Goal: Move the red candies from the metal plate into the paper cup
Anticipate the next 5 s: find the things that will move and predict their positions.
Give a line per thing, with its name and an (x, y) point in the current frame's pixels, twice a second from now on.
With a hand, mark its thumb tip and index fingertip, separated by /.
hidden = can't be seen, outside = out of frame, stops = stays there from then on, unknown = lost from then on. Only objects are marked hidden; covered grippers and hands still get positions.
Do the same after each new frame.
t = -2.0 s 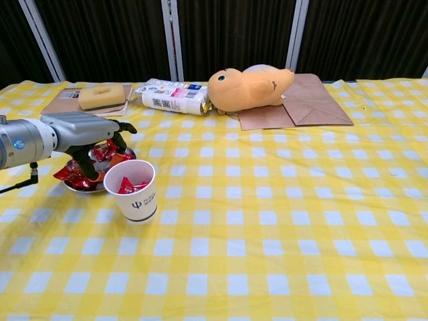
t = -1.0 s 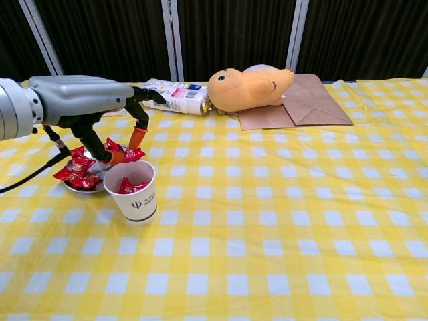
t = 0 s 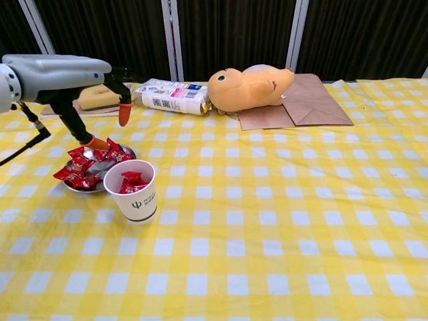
red wrapped candy: (85, 183) (85, 183) (85, 183) (85, 183) (85, 183) (85, 183) (92, 180) (101, 178) stops
red wrapped candy: (68, 175) (68, 177) (69, 176) (68, 176) (69, 176) (69, 176) (73, 178) (80, 179) (84, 180) stops
five-fingered robot hand: (109, 147)/(122, 126) (70, 173)/(88, 149) (69, 178)/(93, 148) (81, 180)/(111, 140) (75, 179)/(108, 138) (75, 178)/(106, 137) (83, 181)/(114, 142) (96, 180)/(125, 141) (96, 172)/(117, 141) (95, 182)/(112, 158) (95, 185)/(112, 163)

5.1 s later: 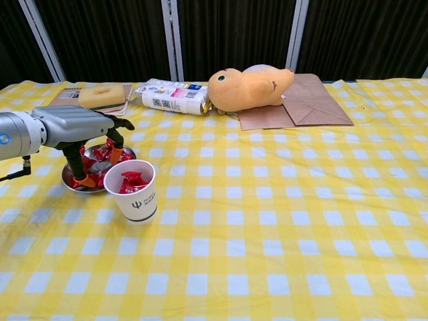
red wrapped candy: (103, 178) (103, 178) (104, 177) (101, 173) (99, 163) (106, 146) (130, 144) (134, 168) (122, 185) (119, 188) (119, 188)
five-fingered robot hand: (95, 185)/(112, 164) (95, 185)/(113, 165) (98, 187)/(116, 166) (99, 180)/(106, 171) (99, 173)/(101, 164) (109, 155)/(109, 145) (133, 153)/(133, 142) (135, 176)/(137, 165) (131, 184)/(149, 163) (109, 166)/(128, 142) (79, 162)/(101, 133)

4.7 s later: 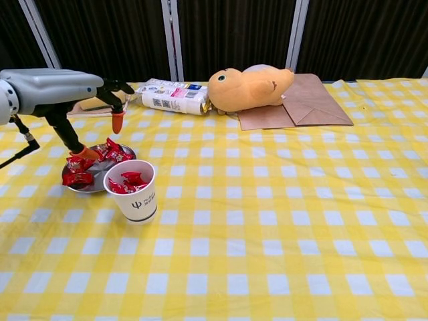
red wrapped candy: (78, 179) (78, 179) (78, 179) (78, 179) (78, 179) (81, 178) (87, 177) (97, 172) stops
five-fingered robot hand: (99, 157)/(116, 133) (66, 165)/(91, 134) (59, 167)/(98, 118) (53, 140)/(78, 149) (33, 161)/(53, 173) (47, 167)/(66, 177) (62, 169)/(80, 178) (73, 167)/(91, 168) (71, 178)/(93, 152) (82, 179)/(98, 154) (82, 179)/(97, 158)

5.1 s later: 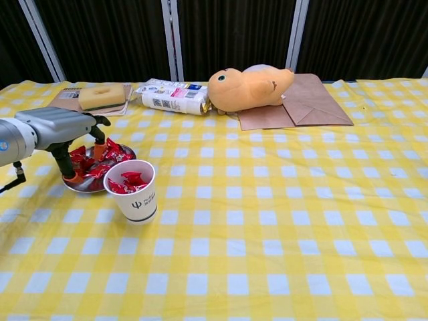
red wrapped candy: (98, 172) (98, 172) (102, 171) (105, 167) (105, 158) (106, 138) (125, 148) (135, 173) (138, 182) stops
five-fingered robot hand: (83, 180)/(97, 160) (90, 179)/(98, 167) (95, 177)/(103, 165) (102, 171)/(108, 163) (100, 160)/(107, 156) (99, 138)/(107, 135) (117, 149)/(127, 147) (124, 173)/(136, 164) (118, 160)/(134, 140) (89, 154)/(106, 130) (58, 143)/(72, 139)

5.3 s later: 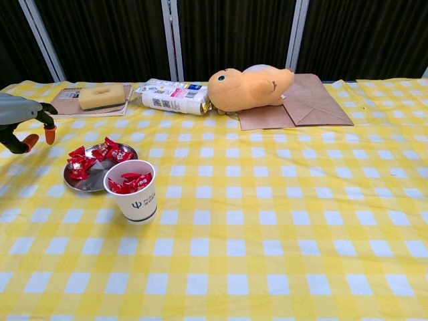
red wrapped candy: (78, 169) (78, 169) (80, 169) (85, 173) (85, 173) (85, 173) (93, 171) (100, 171) stops
red wrapped candy: (82, 157) (84, 157) (100, 160) (107, 159) (107, 159) (107, 159) (108, 159) stops
five-fingered robot hand: (37, 136)/(50, 144) (56, 146)/(67, 154) (73, 148)/(84, 155) (80, 157)/(92, 155) (70, 163)/(83, 140) (76, 165)/(91, 144) (99, 168)/(107, 151) (106, 167)/(114, 153) (105, 166)/(113, 154) (102, 165)/(110, 153) (106, 167)/(113, 156)

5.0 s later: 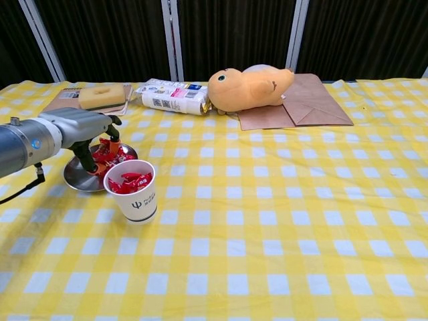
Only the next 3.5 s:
red wrapped candy: (110, 159) (113, 159) (110, 152) (122, 132) (145, 151) (137, 167) stops
five-fingered robot hand: (106, 167)/(113, 156) (109, 165)/(115, 159) (107, 152)/(112, 150) (118, 130)/(124, 128) (141, 150)/(147, 147) (133, 164)/(145, 149) (94, 145)/(117, 101) (41, 125)/(69, 61)

